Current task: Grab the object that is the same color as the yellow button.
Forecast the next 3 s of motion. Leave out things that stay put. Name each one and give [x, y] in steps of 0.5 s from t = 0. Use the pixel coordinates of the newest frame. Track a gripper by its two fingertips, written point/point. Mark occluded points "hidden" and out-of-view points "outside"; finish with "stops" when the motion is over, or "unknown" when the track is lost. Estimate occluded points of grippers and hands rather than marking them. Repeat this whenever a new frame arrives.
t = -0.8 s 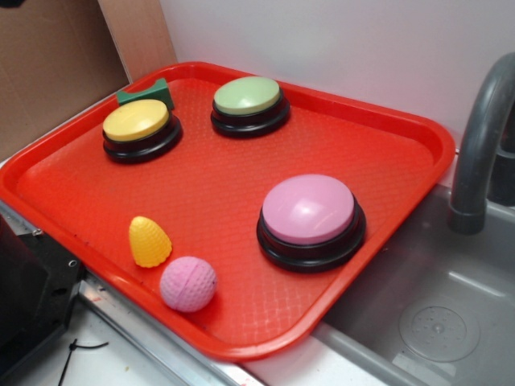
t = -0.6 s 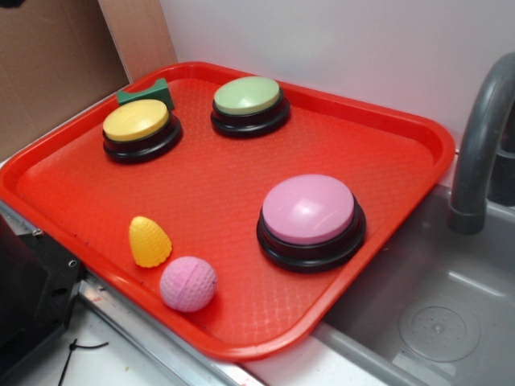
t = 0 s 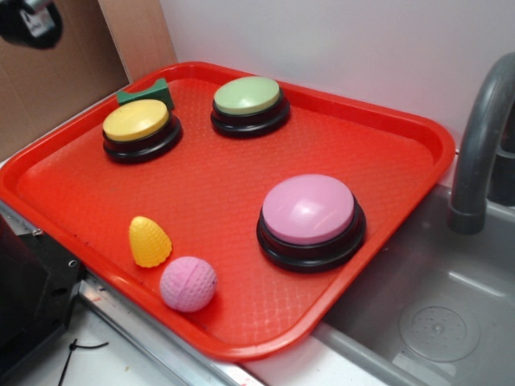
yellow toy corn: [150, 243] [150, 243] [150, 243] [150, 243] [150, 243] [153, 242] [148, 218]
robot's right gripper: outside/[46, 34] [55, 114]/[121, 117] [82, 178]/[154, 167] [102, 220]/[172, 208] [127, 242]/[194, 237] [148, 252]/[212, 251] [142, 234]/[189, 234]

